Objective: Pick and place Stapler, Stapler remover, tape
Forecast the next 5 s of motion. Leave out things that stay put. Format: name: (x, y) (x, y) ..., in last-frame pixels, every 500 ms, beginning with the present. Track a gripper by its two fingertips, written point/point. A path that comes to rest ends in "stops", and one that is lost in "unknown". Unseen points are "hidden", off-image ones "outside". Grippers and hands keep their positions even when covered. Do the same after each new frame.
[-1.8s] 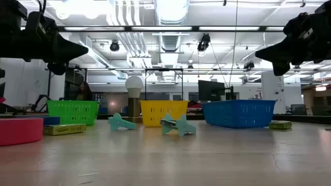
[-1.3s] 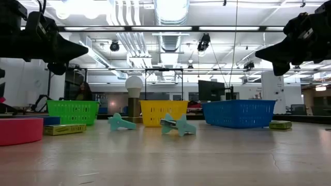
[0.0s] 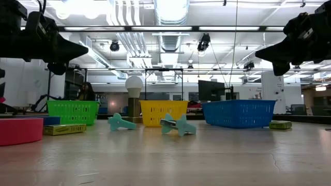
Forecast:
black and silver stapler: (329, 129) (329, 129) (329, 129) (329, 129) (329, 129) (329, 129) (329, 129) (329, 129) (329, 128) (327, 126) (324, 114)
robot's right gripper: (256, 55)/(256, 55) (255, 51)/(255, 52) (258, 18)/(258, 18) (258, 37)/(259, 47) (300, 61)/(320, 75) outside outside outside outside outside outside

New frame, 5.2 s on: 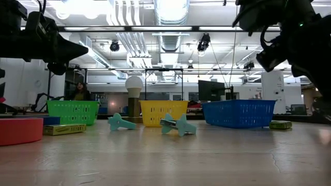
black and silver stapler: (323, 108) (317, 97) (256, 64) (226, 85) (224, 98) hidden hidden hidden hidden hidden hidden
robot's right gripper: outside (321, 82)/(321, 82) (261, 54)/(261, 54) (226, 79)/(226, 79) (224, 95)/(224, 95) (225, 104)/(225, 104) (220, 97)/(226, 101) (255, 57)/(261, 68) outside outside outside

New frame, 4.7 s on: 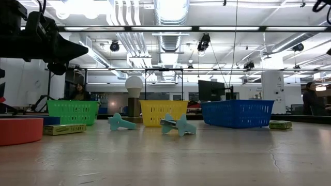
robot's right gripper: outside outside outside outside (240, 43)/(244, 50) (166, 66)/(172, 72) (158, 86)/(164, 92) (160, 88)/(166, 94) (160, 84)/(170, 92) (197, 84)/(206, 88) (223, 92)/(239, 95)

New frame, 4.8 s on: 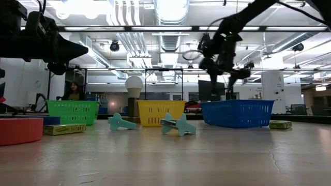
red tape roll: hidden hidden hidden hidden (220, 96) (192, 94) (164, 91) (158, 96) hidden hidden hidden
robot's right gripper: (214, 89)/(227, 93) (225, 97)/(240, 100) (227, 107)/(239, 108) (231, 106)/(235, 107) (217, 85)/(220, 87) (181, 64)/(185, 69) (163, 82)/(167, 87) (157, 89)/(162, 94) (158, 87)/(168, 98) (161, 72)/(170, 83) (154, 55)/(162, 69)

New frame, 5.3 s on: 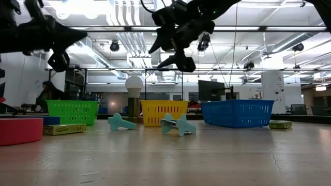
blue tape roll: (37, 123) (37, 123) (37, 123) (37, 123) (36, 123) (47, 110) (98, 78) (151, 68) (157, 84) (163, 101) hidden
robot's left gripper: (88, 40)/(88, 39) (87, 46)/(87, 42) (67, 68)/(69, 52) (54, 103)/(49, 93) (63, 116)/(47, 114) (54, 119)/(50, 118) (121, 62)/(120, 62) (154, 75)/(155, 75) (161, 88)/(163, 89) (161, 82)/(165, 81) (139, 83)/(139, 77)
robot's right gripper: (150, 52)/(157, 65) (150, 52)/(157, 64) (150, 50)/(157, 63) (172, 54)/(179, 66) (172, 54)/(178, 65) (172, 54)/(178, 65) (180, 47)/(184, 56) (198, 43)/(202, 48) (201, 48)/(204, 51) (202, 50)/(204, 52) (206, 57)/(208, 58)

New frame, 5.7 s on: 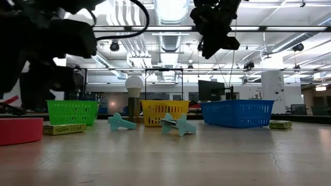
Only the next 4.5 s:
red tape roll: (18, 131) (18, 129) (44, 97) (107, 87) (157, 80) (154, 76) (145, 73) (148, 84) (151, 92) (156, 99)
robot's left gripper: (30, 108)/(8, 92) (28, 132)/(9, 128) (61, 104)/(57, 101) (142, 60)/(142, 59) (155, 87)/(157, 85) (153, 75)/(154, 73) (138, 82)/(140, 80) (142, 92)/(144, 90) (145, 97)/(148, 94) (147, 92)/(154, 80)

